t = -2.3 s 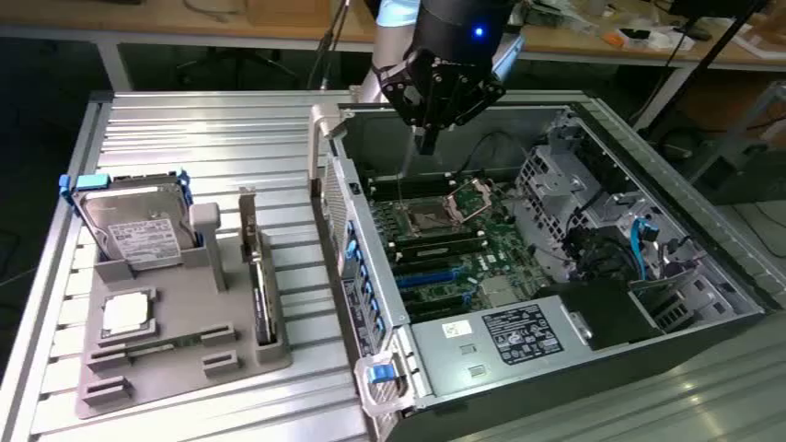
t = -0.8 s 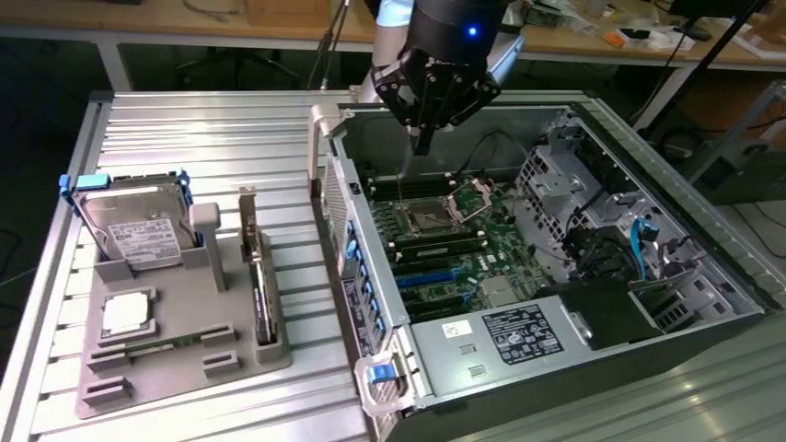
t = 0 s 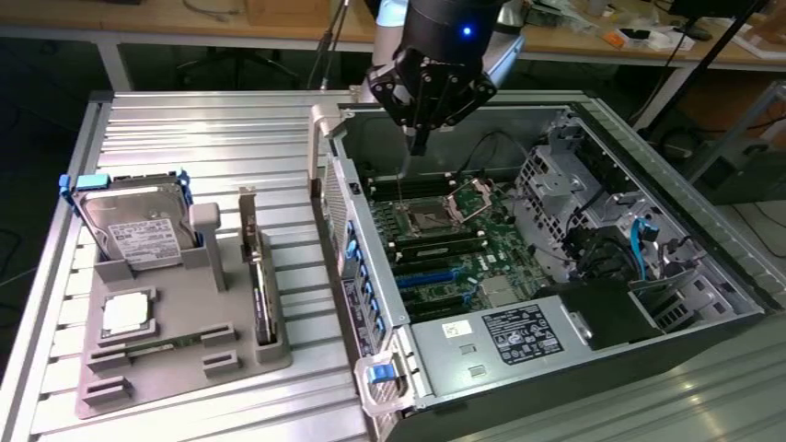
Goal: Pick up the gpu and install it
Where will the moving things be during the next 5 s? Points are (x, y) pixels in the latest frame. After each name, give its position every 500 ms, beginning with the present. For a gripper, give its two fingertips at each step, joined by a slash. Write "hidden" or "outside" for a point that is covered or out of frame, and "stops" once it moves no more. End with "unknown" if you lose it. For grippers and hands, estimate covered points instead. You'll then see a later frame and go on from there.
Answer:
black robot gripper: (414, 155)/(421, 155) (412, 155)/(419, 155) (409, 155)/(417, 155) (407, 155)/(414, 155) (405, 155)/(412, 155) (402, 156)/(409, 156) (400, 156)/(407, 156) stops

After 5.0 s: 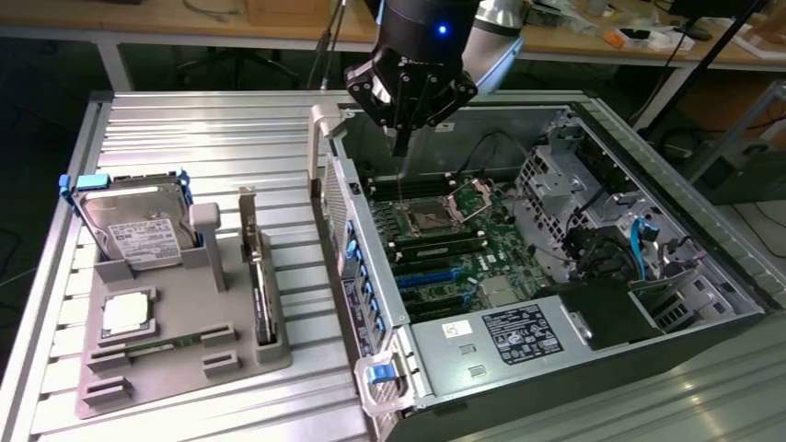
black robot gripper: (395, 156)/(403, 156) (390, 156)/(398, 156) (385, 157)/(392, 157) (379, 157)/(387, 157) (375, 158)/(382, 158) (370, 158)/(377, 158) (366, 158)/(373, 158) (361, 158)/(369, 158) (357, 159)/(364, 159) (353, 160)/(361, 160) (350, 160)/(357, 160)

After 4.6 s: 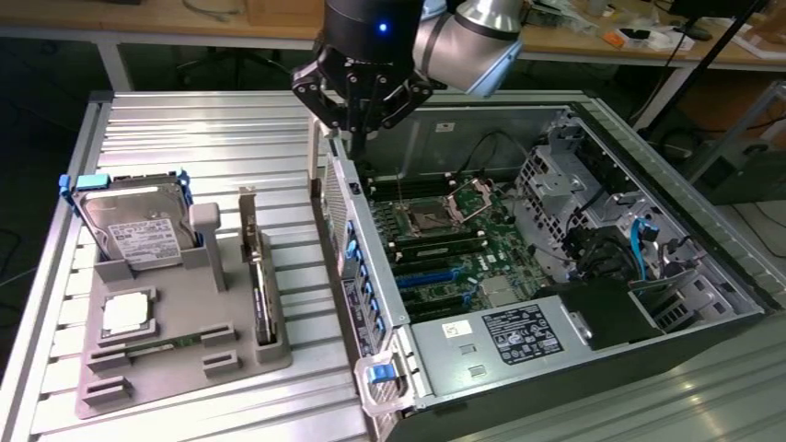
black robot gripper: (352, 160)/(360, 160) (349, 160)/(356, 160) (344, 160)/(352, 160) (340, 160)/(347, 160) (336, 160)/(343, 160) (331, 161)/(339, 161) (326, 161)/(334, 161) (321, 161)/(329, 161) (316, 162)/(324, 162) (311, 162)/(320, 162) (307, 162)/(315, 162)

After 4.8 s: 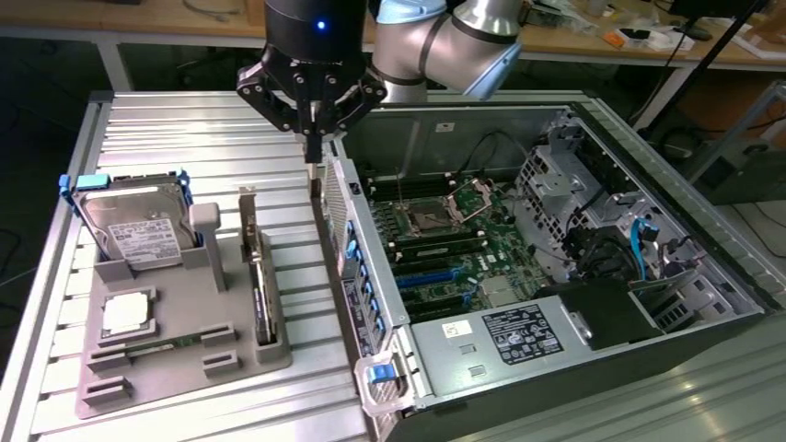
black robot gripper: (309, 162)/(318, 162) (302, 163)/(311, 163) (297, 163)/(305, 163) (291, 164)/(300, 164) (285, 165)/(294, 165) (281, 165)/(289, 165) (276, 165)/(284, 165) (271, 165)/(279, 165) (265, 165)/(274, 165) (260, 166)/(269, 166) (254, 166)/(263, 166)

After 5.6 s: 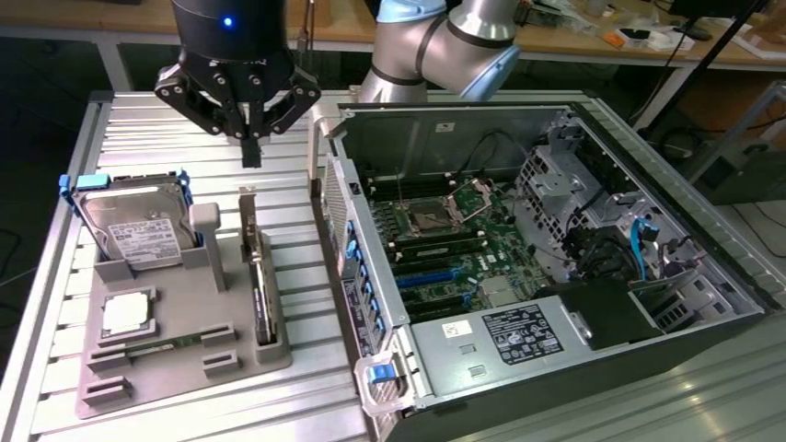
black robot gripper: (247, 167)/(257, 167) (244, 167)/(254, 167) (241, 168)/(251, 168) (238, 168)/(247, 168) (235, 168)/(244, 168) (232, 169)/(242, 169) (227, 169)/(237, 169) (225, 169)/(235, 169) (223, 170)/(232, 170) (219, 171)/(229, 171) (214, 172)/(225, 172)

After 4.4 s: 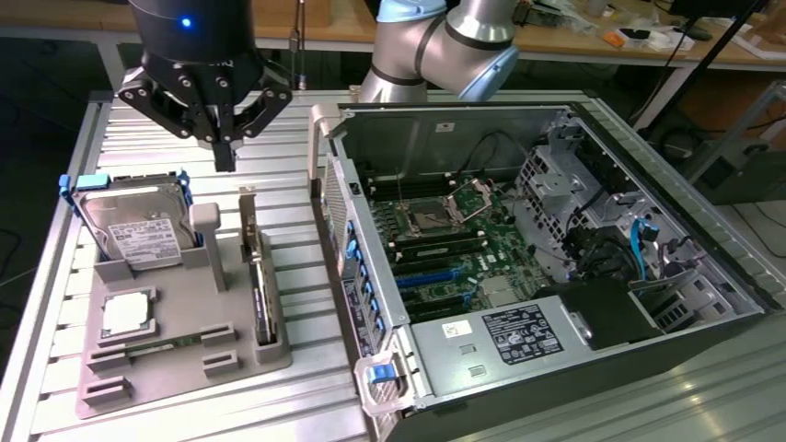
black robot gripper: (220, 171)/(230, 171) (215, 171)/(226, 171) (211, 172)/(222, 172) (206, 173)/(217, 173) (203, 174)/(214, 174) (213, 176)/(224, 176) (217, 177)/(231, 177) (214, 177)/(235, 176) (211, 177)/(239, 176) (208, 177)/(242, 176) (203, 176)/(248, 175)

